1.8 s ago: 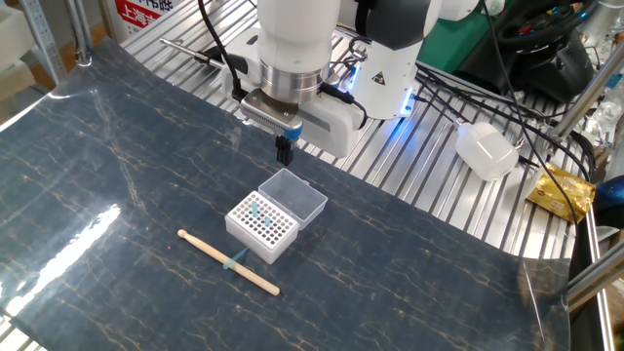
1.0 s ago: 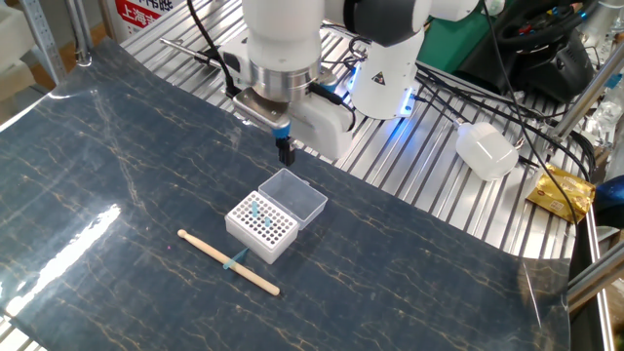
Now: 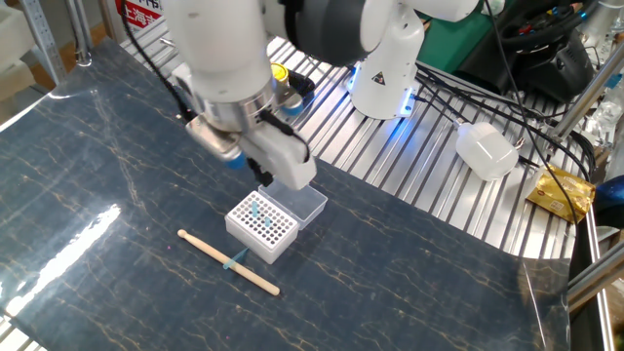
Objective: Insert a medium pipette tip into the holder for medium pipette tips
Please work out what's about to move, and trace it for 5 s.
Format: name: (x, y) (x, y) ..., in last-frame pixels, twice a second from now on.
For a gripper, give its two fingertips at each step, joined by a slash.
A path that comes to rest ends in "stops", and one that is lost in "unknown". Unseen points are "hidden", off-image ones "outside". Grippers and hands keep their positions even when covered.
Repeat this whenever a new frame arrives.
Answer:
gripper: (267, 180)/(267, 180) (250, 192)/(250, 192) (240, 197)/(240, 197) (241, 198)/(241, 198) (242, 197)/(242, 197) (242, 196)/(242, 196) (242, 209)/(242, 209) (234, 227)/(234, 227) (231, 240)/(231, 240) (229, 248)/(229, 248) (227, 252)/(227, 252)

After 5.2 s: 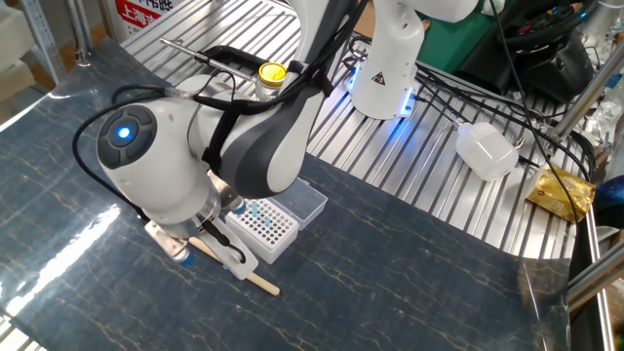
gripper: (227, 252)/(227, 252) (227, 251)/(227, 251) (228, 251)/(228, 251) (229, 257)/(229, 257) (229, 262)/(229, 262) (214, 266)/(214, 266) (214, 267)/(214, 267) (214, 267)/(214, 267) (214, 267)/(214, 267) (206, 257)/(237, 283) (209, 256)/(241, 282)

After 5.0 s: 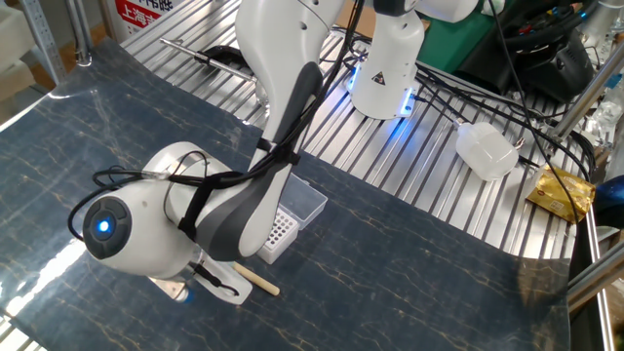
gripper: (209, 256)/(241, 281) (208, 255)/(242, 279) (208, 256)/(243, 279) (210, 255)/(245, 278) (209, 255)/(244, 277) (208, 254)/(244, 276) (208, 254)/(244, 276) (208, 254)/(244, 276) (208, 254)/(244, 276) (208, 254)/(244, 276) (224, 263)/(226, 264)

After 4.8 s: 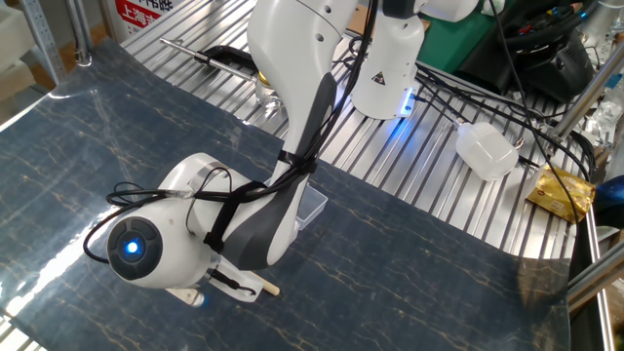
gripper: (217, 260)/(235, 271) (223, 259)/(225, 260) (221, 254)/(222, 255) (219, 251)/(221, 252) (222, 248)/(224, 249) (225, 244)/(226, 246) (229, 239)/(230, 241) (234, 236)/(236, 237) (235, 237)/(236, 238) (234, 237)/(236, 238) (232, 232)/(233, 234)

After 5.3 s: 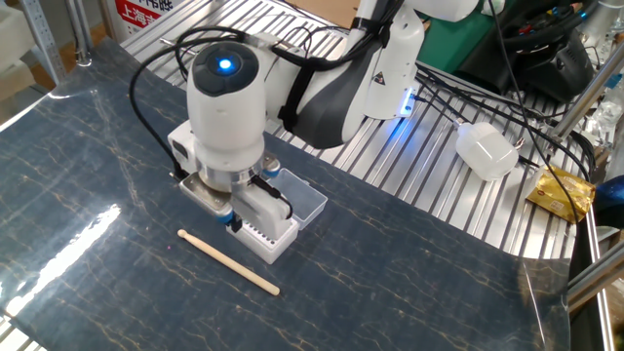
gripper: (233, 227)/(234, 228) (234, 226)/(236, 227) (235, 225)/(236, 227) (238, 225)/(239, 226) (239, 225)/(241, 226) (243, 224)/(245, 225) (248, 222)/(249, 223) (251, 220)/(253, 221) stops

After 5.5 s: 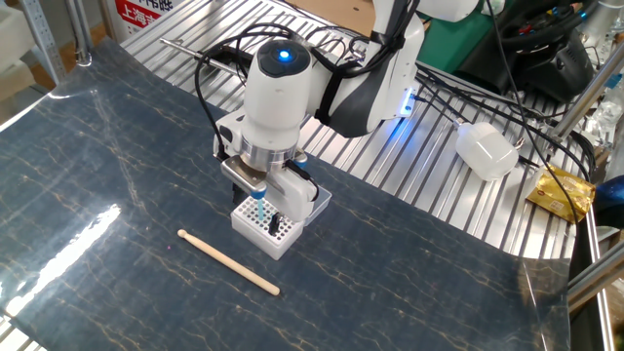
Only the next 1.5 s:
gripper: (246, 210)/(265, 226) (241, 202)/(273, 228) (248, 184)/(281, 211) (255, 165)/(289, 193)

